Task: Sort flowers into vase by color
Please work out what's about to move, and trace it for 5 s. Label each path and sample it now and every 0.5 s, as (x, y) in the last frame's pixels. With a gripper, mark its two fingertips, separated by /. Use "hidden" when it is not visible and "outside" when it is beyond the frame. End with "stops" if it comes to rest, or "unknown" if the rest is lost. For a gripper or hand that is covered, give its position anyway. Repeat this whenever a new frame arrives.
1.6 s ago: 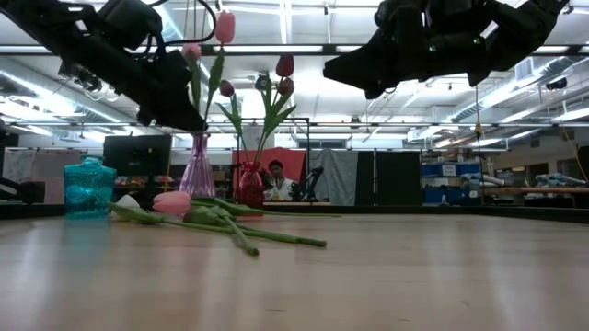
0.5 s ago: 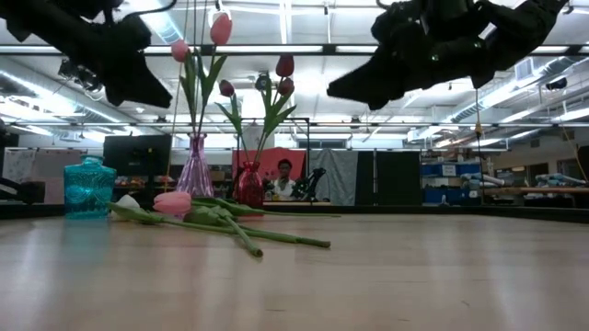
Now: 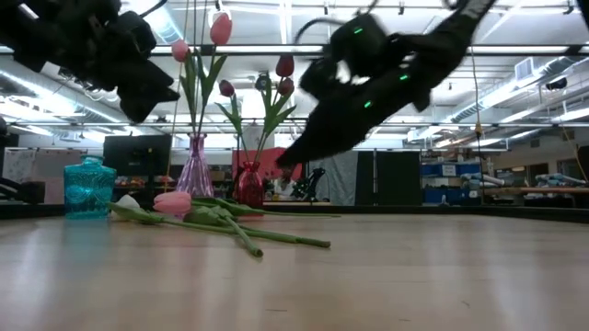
pink tulip: (206, 87) (206, 87) (208, 90) (215, 102) stops
pink tulip: (230, 208) (230, 208) (235, 200) (258, 158) (261, 70) (249, 35) (237, 20) (235, 21) (225, 22) (186, 29) (164, 35)
robot's left gripper: (179, 95)/(172, 81) (178, 90)/(170, 75) (181, 92)/(174, 78) (181, 90)/(174, 75) (195, 66)/(186, 49) (235, 49)/(232, 36) (253, 43)/(253, 32) (253, 37)/(253, 26) (252, 35)/(252, 34) (191, 39)/(191, 38) (174, 46)/(174, 45)
robot's right gripper: (275, 165)/(276, 165) (259, 200)/(261, 193) (263, 222)/(264, 216) (286, 182)/(286, 182) (279, 80)/(279, 81) (231, 3)/(231, 4) (228, 4)/(228, 5) (228, 5)/(228, 6) (232, 5)/(232, 12) (278, 18)/(274, 28) (285, 61)/(282, 69)

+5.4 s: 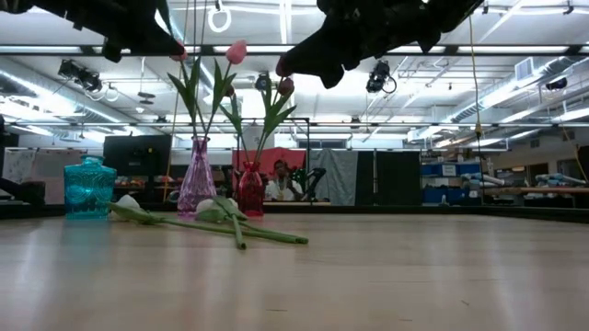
purple glass vase: (198, 180) (197, 180) (201, 180) (207, 181) (212, 181) (216, 182) (219, 182) (220, 182) (220, 182) (218, 182) (213, 181)
pink tulip: (190, 107) (190, 107) (193, 108) (199, 110) (204, 112) (209, 115) (213, 115) (214, 116) (214, 117) (214, 118) (210, 120)
pink tulip: (216, 105) (216, 105) (218, 108) (223, 112) (227, 116) (230, 117) (234, 114) (232, 117) (234, 115) (233, 115) (228, 112)
pink tulip: (172, 33) (176, 30) (182, 29) (190, 29) (200, 40) (211, 67) (218, 71) (216, 72) (213, 92) (224, 109) (217, 111)
robot's left gripper: (183, 52)/(184, 52) (190, 49)/(191, 49) (189, 56)/(189, 56) (200, 51)/(200, 51) (210, 62)/(211, 62) (222, 90)/(223, 90) (221, 105)/(221, 105) (221, 94)/(221, 94) (218, 105)/(218, 105) (224, 132)/(225, 132) (212, 139)/(217, 137)
robot's right gripper: (283, 58)/(281, 66) (283, 56)/(281, 64) (282, 52)/(280, 61) (282, 51)/(279, 60) (281, 44)/(278, 53) (281, 44)/(278, 53) (281, 40)/(278, 50) (281, 38)/(277, 48) (280, 36)/(277, 46) (277, 30)/(274, 39) (282, 43)/(279, 52)

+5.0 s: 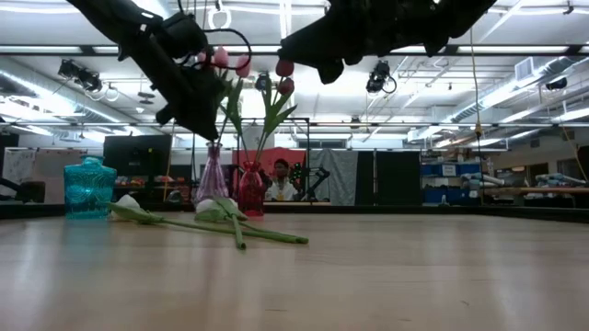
white tulip: (230, 215) (230, 215) (230, 215) (230, 215) (231, 216) (231, 216) (231, 216) (235, 217) (248, 220) (244, 220) (243, 217)
robot's left gripper: (212, 139)/(217, 137) (198, 122)/(207, 119) (193, 107)/(197, 102) (220, 82)/(222, 69) (223, 78)/(225, 64) (223, 78)/(225, 64) (222, 79)/(222, 63) (221, 83)/(220, 68) (220, 85)/(220, 70) (217, 93)/(217, 79) (217, 94)/(216, 80)
robot's right gripper: (282, 43)/(279, 52) (284, 39)/(281, 48) (287, 41)/(283, 51) (244, 151)/(248, 152) (224, 207)/(239, 203) (226, 200)/(237, 200) (228, 191)/(240, 191) (223, 203)/(236, 203) (251, 225)/(262, 223) (232, 202)/(244, 203) (235, 224)/(248, 223)

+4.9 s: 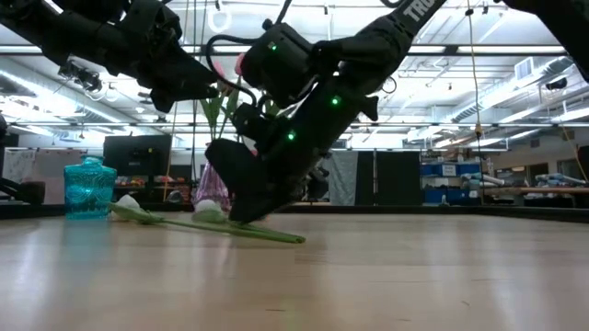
white tulip: (241, 221) (253, 202) (266, 169) (264, 81) (204, 13) (201, 17) (205, 30) (205, 28) (205, 28) (205, 28) (205, 34)
robot's left gripper: (217, 94)/(216, 80) (214, 100)/(213, 87) (212, 99)/(210, 84) (211, 87)/(200, 65) (219, 51)/(204, 28) (218, 42)/(202, 18) (218, 43)/(207, 25) (216, 44)/(210, 35) (217, 43)/(212, 35) (215, 37)/(214, 36) (215, 41)/(215, 41)
robot's right gripper: (233, 223)/(247, 223) (253, 235)/(254, 234) (268, 170)/(268, 170) (253, 77)/(253, 77) (199, 8)/(199, 8) (201, 10)/(202, 10) (206, 32)/(206, 33) (200, 20)/(201, 21) (201, 22)/(202, 23) (200, 20)/(202, 23) (208, 16)/(218, 26)

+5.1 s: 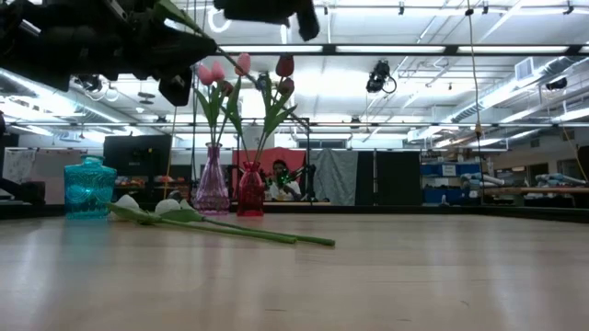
white tulip: (205, 36) (184, 44) (128, 32) (99, 36) (94, 57) (98, 75) (117, 89) (122, 93) stops
white tulip: (224, 223) (224, 223) (224, 223) (224, 223) (224, 223) (224, 223) (224, 223) (224, 223) (224, 224) (225, 224) (222, 199)
robot's left gripper: (215, 46)/(215, 46) (190, 65)/(190, 65) (130, 53)/(130, 53) (96, 52)/(96, 52) (90, 68)/(90, 68) (84, 94)/(85, 92) (76, 55)/(69, 39) (91, 89)/(78, 71) (88, 93)/(68, 73) (84, 92)/(64, 71) (99, 81)/(83, 58)
robot's right gripper: (216, 5)/(225, 15) (256, 32)/(265, 39) (262, 84)/(271, 90) (263, 84)/(269, 92) (261, 82)/(267, 91) (261, 83)/(266, 92) (262, 88)/(267, 97) (261, 134)/(269, 139) (211, 189)/(222, 190) (204, 224)/(215, 223) (232, 214)/(233, 214)

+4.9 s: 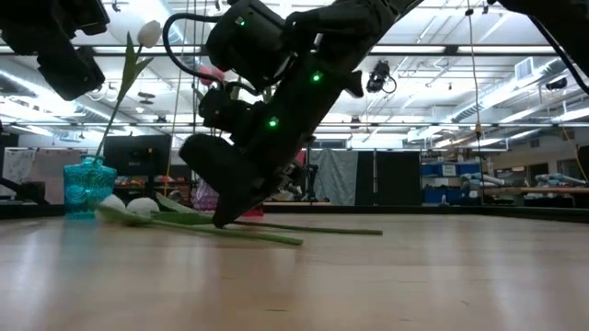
white tulip: (225, 221) (208, 114) (198, 43) (200, 25) (202, 7) (195, 0) (152, 0) (94, 32) (93, 48) (94, 66) (97, 85)
robot's left gripper: (95, 87)/(79, 65) (130, 77)/(117, 58) (155, 31)/(137, 7) outside outside outside outside (102, 59)/(101, 58) (102, 69)/(102, 69) (100, 87)/(100, 87) (95, 91)/(96, 88)
robot's right gripper: (219, 224)/(220, 224) (201, 87)/(202, 87) (214, 31)/(215, 31) outside outside outside outside (196, 47)/(208, 57) (200, 57)/(212, 66) (199, 55)/(211, 65) (195, 47)/(207, 58)

